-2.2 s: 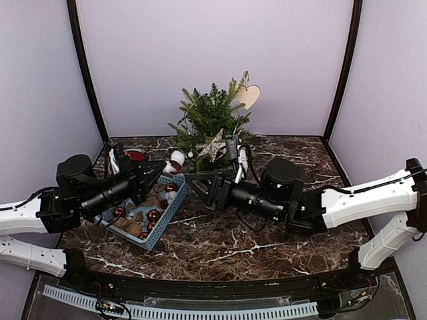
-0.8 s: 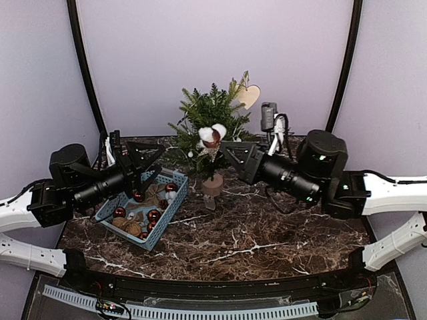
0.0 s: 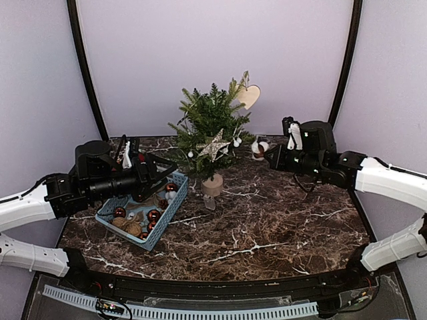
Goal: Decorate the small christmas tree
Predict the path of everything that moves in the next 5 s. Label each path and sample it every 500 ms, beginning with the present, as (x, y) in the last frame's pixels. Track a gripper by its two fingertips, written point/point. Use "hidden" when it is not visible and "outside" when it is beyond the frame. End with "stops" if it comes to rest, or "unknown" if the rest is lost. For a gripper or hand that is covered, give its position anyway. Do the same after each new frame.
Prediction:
white cotton boll ornament: (260, 149) (253, 151) (246, 150) (240, 151) (235, 151) (235, 151) (235, 151) (236, 151) (236, 151) (233, 152) (226, 157)
left gripper: (167, 180)/(177, 165) (167, 181)/(177, 166) (167, 184)/(177, 170) (167, 187)/(178, 174) (167, 191)/(179, 177) (168, 191)/(179, 178) (168, 191)/(178, 180) (162, 192)/(171, 181) (153, 193)/(163, 182) (147, 199)/(156, 188) (144, 201)/(152, 192)
right gripper: (264, 155)/(265, 153) (257, 156)/(259, 153) (251, 156)/(252, 153) (245, 157)/(246, 154) (238, 157)/(240, 155) (249, 163)/(251, 160) (259, 168)/(262, 165) (249, 171)/(252, 167) (231, 173)/(235, 169) (221, 178)/(226, 173) (214, 184)/(218, 178)

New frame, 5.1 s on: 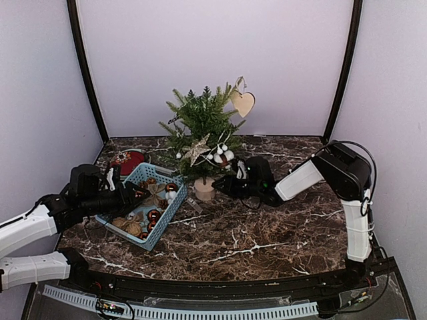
white cotton boll ornament: (223, 158) (218, 167) (217, 167) (212, 173) (204, 180) (199, 185) stops
small christmas tree: (203, 139) (200, 144) (199, 144) (196, 147) (195, 151) stops
twine ball ornament: (133, 229) (133, 229) (133, 229) (133, 229) (133, 229) (133, 230) (132, 230) (132, 230) (132, 229) (132, 229) (131, 215)
left gripper: (143, 201)/(150, 193) (138, 203)/(146, 195) (137, 204)/(145, 195) (136, 206)/(145, 197) (133, 211)/(140, 204) (133, 217)/(138, 212) (136, 226)/(140, 222) (132, 229)/(139, 225) (130, 230)/(139, 226) (131, 230)/(140, 227) (132, 216)/(138, 213)
right gripper: (212, 186)/(216, 180) (212, 191)/(217, 185) (215, 186)/(218, 179) (210, 191)/(214, 185) (213, 193)/(216, 188) (220, 193)/(223, 190) (236, 191)/(238, 188) (248, 192)/(250, 190) (254, 192)/(257, 190) (260, 189)/(262, 187) (277, 172)/(279, 169)

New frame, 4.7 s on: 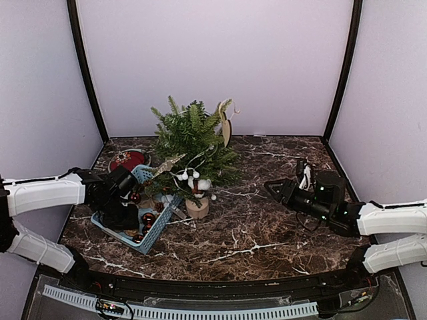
twine ball ornament: (131, 229) (131, 202) (156, 233) (172, 232) (188, 231) (201, 230) (202, 230) (202, 230) (212, 229) (230, 228) (235, 225)
left gripper: (129, 230)/(138, 227) (135, 204)/(138, 200) (159, 232)/(160, 228) (175, 232)/(175, 228) (190, 231)/(191, 226) (204, 230)/(204, 225) (205, 230)/(206, 225) (206, 229)/(207, 225) (202, 230)/(203, 226) (195, 230)/(197, 226) (207, 226)/(209, 222)
right gripper: (264, 185)/(267, 183) (288, 160)/(290, 157) (248, 203)/(250, 199) (238, 208)/(240, 201) (229, 214)/(231, 203) (220, 218)/(223, 205) (218, 221)/(220, 212) (216, 223)/(217, 219) (225, 214)/(227, 212) (243, 205)/(245, 202) (248, 200)/(249, 197)

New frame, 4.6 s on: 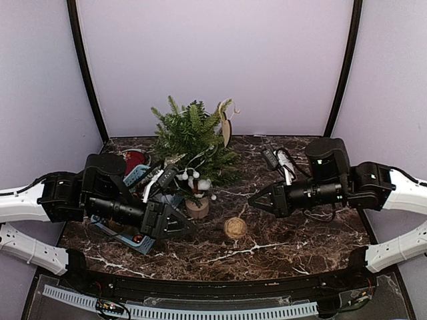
twine ball ornament: (235, 228) (235, 224) (235, 220) (251, 220) (254, 217) (249, 216) (251, 215) (266, 221) (238, 226) (226, 225) (230, 221)
left gripper: (193, 231)/(195, 227) (213, 224)/(214, 220) (232, 217)/(232, 213) (245, 211)/(239, 202) (255, 233)/(239, 209) (246, 243)/(229, 215) (223, 220)/(214, 202) (228, 210)/(221, 197) (241, 213)/(236, 198) (251, 216)/(240, 199) (247, 210)/(246, 206)
right gripper: (248, 203)/(250, 199) (248, 199)/(249, 196) (247, 196)/(248, 194) (247, 188)/(248, 186) (245, 182)/(247, 180) (244, 182)/(245, 179) (242, 187)/(244, 185) (242, 193)/(243, 190) (243, 197)/(244, 194) stops

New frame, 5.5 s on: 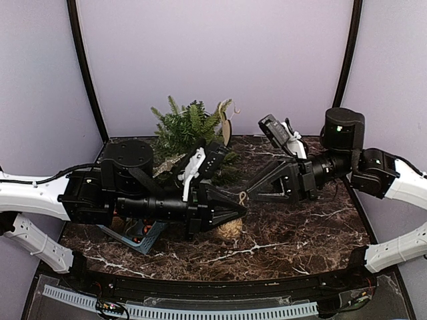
twine ball ornament: (228, 225) (232, 229) (235, 232) (239, 236) (242, 239) (246, 243) (249, 246) (249, 249) (247, 251) (244, 243) (242, 234)
left gripper: (246, 212)/(246, 209) (247, 215)/(246, 211) (248, 217)/(247, 214) (249, 220)/(248, 216) (250, 222)/(249, 218) (251, 225)/(250, 221) (252, 227)/(251, 223) (252, 228)/(250, 224) (251, 227)/(250, 224) (249, 224)/(248, 221) (247, 220)/(246, 217)
right gripper: (248, 196)/(244, 189) (249, 199)/(245, 193) (249, 203)/(246, 197) (249, 206)/(247, 201) (250, 210)/(248, 205) (250, 213)/(248, 208) (251, 217)/(249, 212) (249, 217)/(247, 212) (246, 216)/(243, 211) (246, 213)/(244, 209) (248, 210)/(247, 206)

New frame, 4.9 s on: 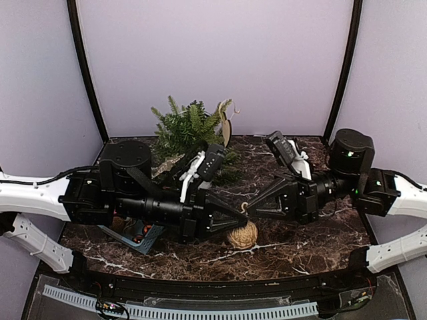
twine ball ornament: (242, 234) (241, 233) (241, 234) (242, 235) (242, 236) (242, 237) (243, 240) (248, 248) (242, 244) (237, 229) (237, 224)
left gripper: (248, 221)/(247, 218) (241, 213)/(240, 210) (244, 218)/(243, 215) (247, 223)/(246, 220) (247, 224)/(247, 220) (248, 225)/(247, 222) (248, 227)/(248, 224) (249, 228)/(248, 225) (248, 230)/(247, 226) (241, 213)/(240, 209) (236, 205)/(236, 201)
right gripper: (247, 211)/(246, 207) (253, 202)/(252, 198) (249, 208)/(246, 203) (250, 213)/(244, 207) (253, 215)/(248, 209) (251, 217)/(248, 212) (250, 218)/(248, 214) (250, 219)/(248, 215) (246, 220)/(245, 215) (241, 209)/(240, 205) (241, 200)/(241, 197)

